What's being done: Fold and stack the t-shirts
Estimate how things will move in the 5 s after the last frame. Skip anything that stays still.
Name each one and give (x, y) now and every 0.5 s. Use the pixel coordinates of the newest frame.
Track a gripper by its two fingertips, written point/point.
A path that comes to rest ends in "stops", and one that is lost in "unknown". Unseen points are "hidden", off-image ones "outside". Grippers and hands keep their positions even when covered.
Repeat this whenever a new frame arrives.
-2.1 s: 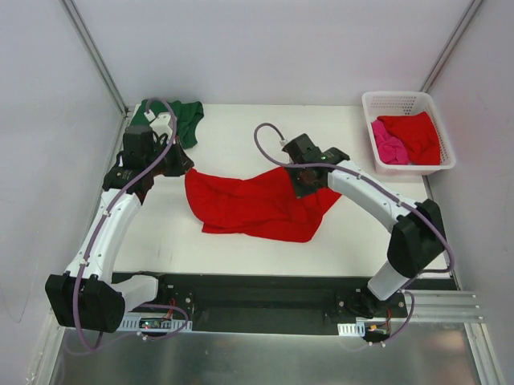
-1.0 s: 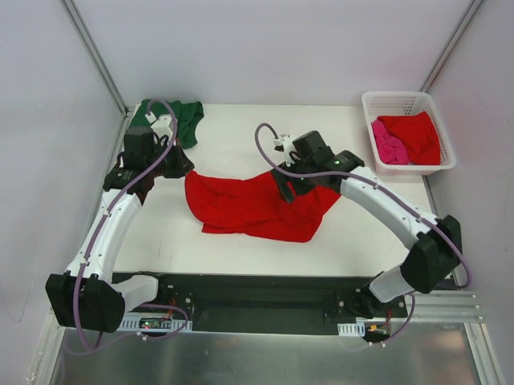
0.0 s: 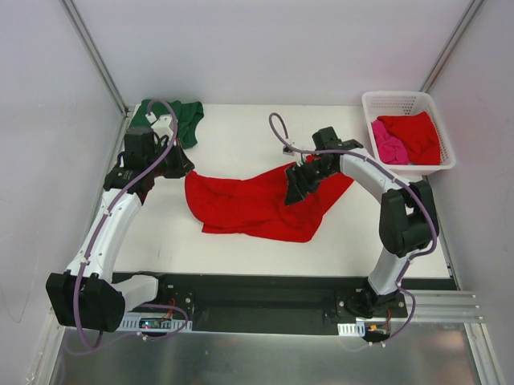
red t-shirt: (267, 202) (267, 202) (267, 202) (267, 202) (267, 202) (269, 200) (271, 199) (270, 222) (266, 264) (247, 245) (249, 225)
robot's left gripper: (193, 164)/(193, 164) (193, 164)/(193, 164) (193, 164)/(193, 164) (193, 165)/(193, 165) (193, 165)/(194, 165) (192, 168)/(193, 168) (183, 156)/(184, 156) (172, 178)/(173, 178) (186, 178)/(186, 179) (216, 148)/(216, 148) (198, 130)/(198, 130)
robot's right gripper: (286, 204)/(294, 197) (287, 206)/(296, 199) (285, 199)/(292, 192) (286, 199)/(291, 195) (288, 197)/(288, 197) (305, 173)/(305, 173) (336, 143)/(336, 143) (375, 180)/(375, 180) (354, 162)/(354, 162) (304, 149)/(304, 149) (344, 138)/(344, 138)

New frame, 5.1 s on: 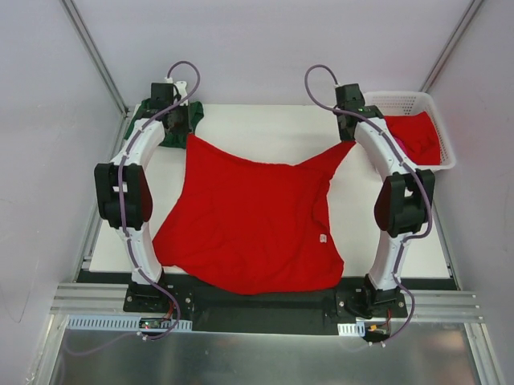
red t-shirt: (250, 221) (256, 207) (259, 197) (258, 194) (263, 177) (284, 173) (289, 213) (272, 242) (267, 235) (270, 220) (258, 190)
robot's left gripper: (192, 129)/(192, 129) (188, 129)/(188, 129) (189, 121)/(189, 121) (187, 122)/(187, 122) (183, 115)/(183, 115) (144, 96)/(145, 97) (124, 156)/(125, 157) (88, 159)/(90, 160) (59, 158)/(60, 158) (41, 174)/(42, 175) (123, 60)/(124, 60)
robot's right gripper: (354, 137)/(354, 137) (370, 132)/(370, 132) (362, 129)/(362, 129) (364, 123)/(364, 123) (368, 110)/(368, 110) (443, 93)/(443, 93) (462, 140)/(462, 140) (477, 131)/(477, 131) outside outside (428, 68)/(428, 68)

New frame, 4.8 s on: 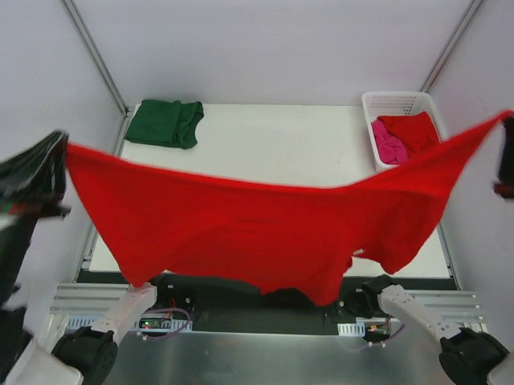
red t-shirt: (270, 217) (262, 175) (264, 164) (262, 177) (261, 199) (266, 205) (276, 205) (276, 202) (273, 199) stops
robot's left gripper: (67, 122)/(68, 123) (156, 104)/(157, 105) (179, 136)/(179, 136) (150, 66)/(151, 67) (103, 111)/(104, 112) (172, 101)/(172, 101) (201, 143)/(201, 143) (192, 124)/(193, 124) (189, 113)/(189, 113) (190, 116)/(190, 116) (179, 109)/(200, 114)
robot's right gripper: (503, 108)/(503, 108) (389, 113)/(389, 113) (372, 125)/(372, 125) (418, 81)/(418, 81) (462, 93)/(462, 93) (374, 110)/(374, 110) (355, 128)/(355, 128) (353, 123)/(353, 123) (360, 129)/(360, 129) (359, 118)/(359, 118) (342, 110)/(364, 107)

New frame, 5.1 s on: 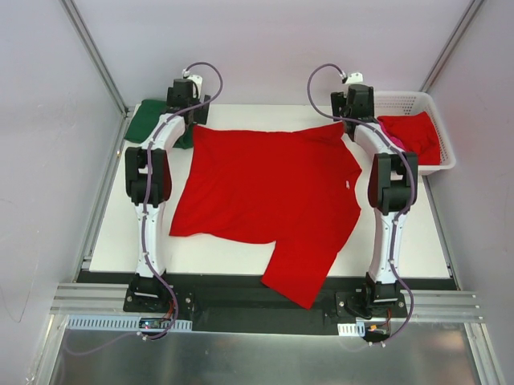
robot's left gripper: (176, 111)/(200, 116) (198, 117)/(225, 124) (220, 159)/(242, 165) (223, 147)/(244, 154) (222, 151)/(243, 158) (221, 149)/(243, 156) (219, 152)/(240, 160) (216, 154)/(237, 162) (212, 148)/(234, 157) (205, 147)/(226, 154) (194, 146)/(215, 150)
robot's right gripper: (342, 110)/(364, 107) (345, 114)/(345, 114) (318, 191)/(318, 191) (307, 214)/(307, 214) (297, 193)/(302, 192) (290, 212)/(296, 211) (290, 192)/(296, 191) (308, 170)/(314, 170) (323, 170)/(331, 170) stops

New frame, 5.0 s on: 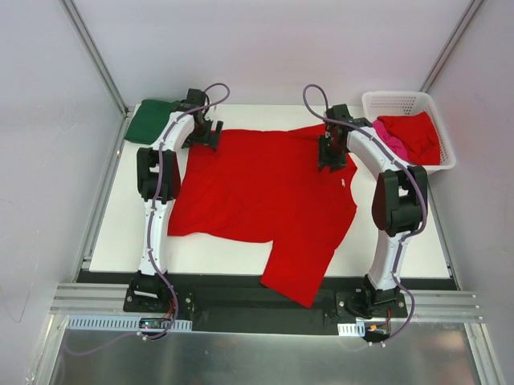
red t-shirt: (270, 197) (270, 197) (270, 197) (270, 197) (270, 197) (270, 197) (270, 197) (270, 197) (270, 197) (275, 194) (282, 190)
robot's left gripper: (194, 146)/(216, 150) (198, 147)/(220, 151) (197, 134)/(220, 138) (198, 148)/(221, 151) (202, 173)/(227, 175) (196, 196)/(221, 195) (197, 196)/(222, 194) (197, 197)/(223, 195) (199, 198)/(224, 196) (199, 199)/(224, 196) (195, 216)/(220, 214)
robot's right gripper: (321, 171)/(330, 171) (312, 180)/(321, 181) (316, 184)/(326, 184) (314, 182)/(324, 182) (280, 167)/(287, 167) (273, 174)/(273, 174) (285, 174)/(285, 174) (287, 167)/(287, 167) (297, 171)/(297, 171) (308, 166)/(308, 166) (313, 166)/(313, 166)

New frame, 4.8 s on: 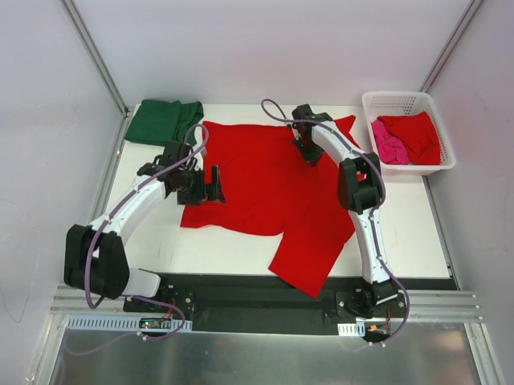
robot's left gripper: (201, 203)/(225, 201) (189, 221)/(215, 218) (178, 227)/(205, 221) (174, 226)/(201, 219) (176, 222)/(203, 216) (177, 218)/(204, 212) stops
robot's right gripper: (315, 165)/(315, 165) (304, 168)/(304, 168) (295, 164)/(297, 164) (289, 203)/(294, 202) (299, 243)/(308, 241) (311, 280)/(321, 274) (310, 299)/(322, 289) (309, 301)/(321, 290) stops

